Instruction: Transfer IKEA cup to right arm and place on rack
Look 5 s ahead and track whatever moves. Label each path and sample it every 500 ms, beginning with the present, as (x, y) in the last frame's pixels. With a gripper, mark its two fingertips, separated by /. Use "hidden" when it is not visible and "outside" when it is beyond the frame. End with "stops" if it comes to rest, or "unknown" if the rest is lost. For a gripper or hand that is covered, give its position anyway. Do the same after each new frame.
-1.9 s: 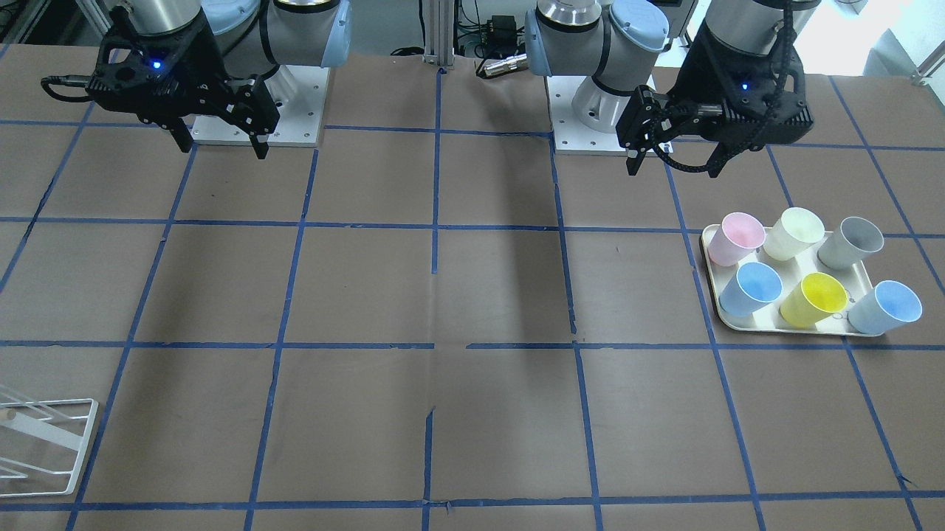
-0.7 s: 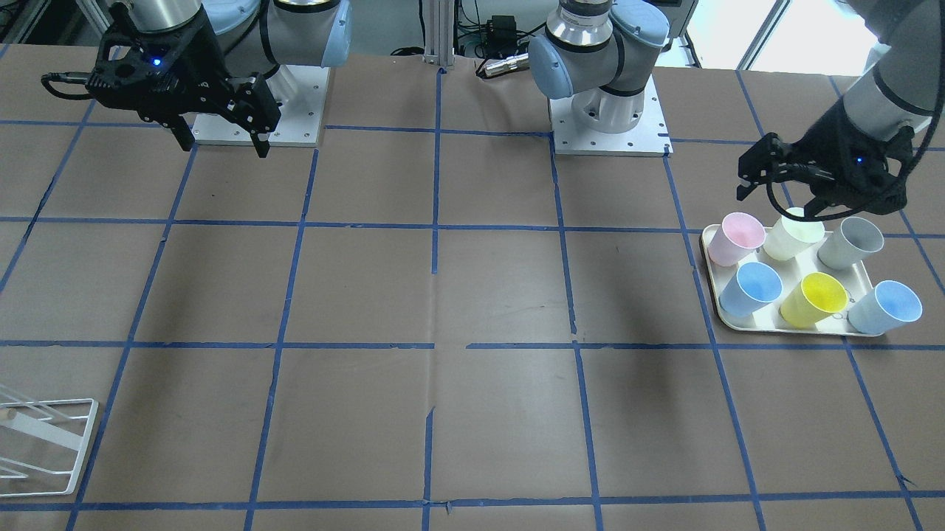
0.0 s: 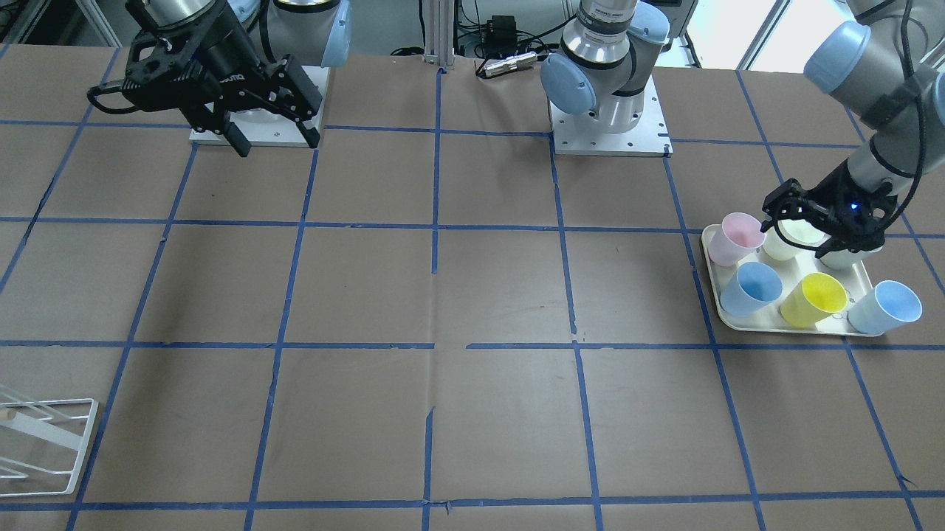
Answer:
pink cup: (737, 237) (737, 237) (737, 237) (737, 237) (736, 237) (726, 228) (698, 198) (643, 172) (549, 147) (473, 115) (463, 106)
robot's left gripper: (812, 253)/(763, 230) (790, 260)/(745, 235) (783, 261)/(740, 236) (775, 260)/(740, 240) (762, 255)/(750, 248) (757, 242)/(756, 242) (750, 212)/(749, 211) (668, 185)/(667, 184) (571, 163)/(571, 162) (488, 131)/(488, 129) (472, 125)/(472, 124)
robot's right gripper: (314, 144)/(252, 152) (383, 103)/(337, 137) (394, 72)/(373, 120) (401, 52)/(397, 111) (396, 41)/(402, 106) (395, 53)/(402, 115) (395, 56)/(401, 117) (394, 57)/(400, 118) (392, 79)/(399, 136) stops

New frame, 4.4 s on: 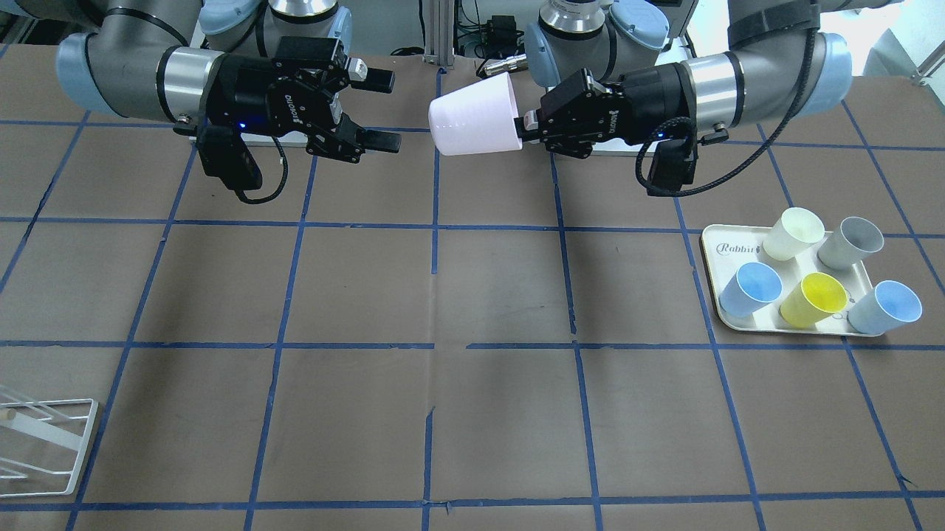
pink cup: (475, 117) (465, 107) (454, 98) (443, 89) (437, 87) (431, 85) (430, 82) (430, 80) (416, 85) (367, 110) (318, 135)
robot's left gripper: (499, 134)/(499, 133) (474, 127)/(474, 126) (464, 116)/(464, 115) (462, 110)/(462, 109) (451, 107)/(451, 106) (450, 106)/(450, 105) (449, 102)/(449, 101) (449, 101)/(449, 99) (449, 102)/(449, 100) (451, 112)/(451, 87) (473, 130)/(467, 84)
robot's right gripper: (392, 86)/(399, 140) (392, 87)/(399, 140) (395, 86)/(402, 137) (401, 84)/(407, 135) (406, 79)/(411, 129) (411, 81)/(415, 124) (413, 81)/(418, 118) (416, 70)/(420, 106) (417, 73)/(421, 105) (412, 79)/(416, 110) (331, 110)/(344, 138)

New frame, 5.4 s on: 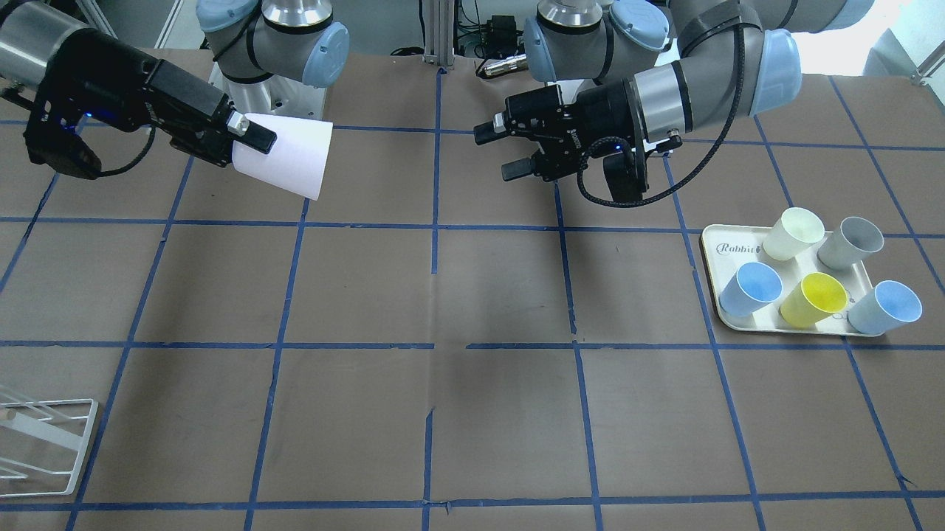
pink cup: (282, 153) (197, 172) (113, 207) (29, 271) (18, 298) (9, 324) (3, 347) (3, 362) (7, 369) (13, 377) (18, 379)
robot's left gripper: (499, 172)/(474, 138) (559, 214)/(507, 196) (629, 195)/(559, 187) (705, 184)/(634, 183) (702, 177)/(633, 180) (700, 182)/(631, 185) stops
robot's right gripper: (276, 145)/(277, 166) (221, 164)/(188, 177) (132, 188)/(81, 197) (51, 249)/outside (13, 299)/outside (9, 321)/outside outside (0, 345)/outside (14, 354)/outside (23, 362)/outside (23, 372)/outside

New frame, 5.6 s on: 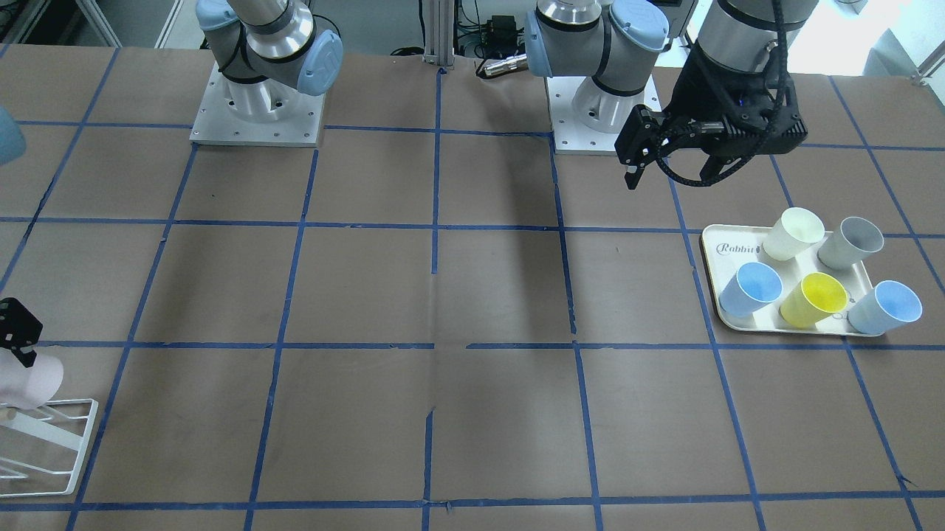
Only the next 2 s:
robot's right gripper: (30, 359)/outside (46, 273)/outside (152, 200)/(78, 202) (257, 171)/(186, 172) (266, 152)/(196, 152)

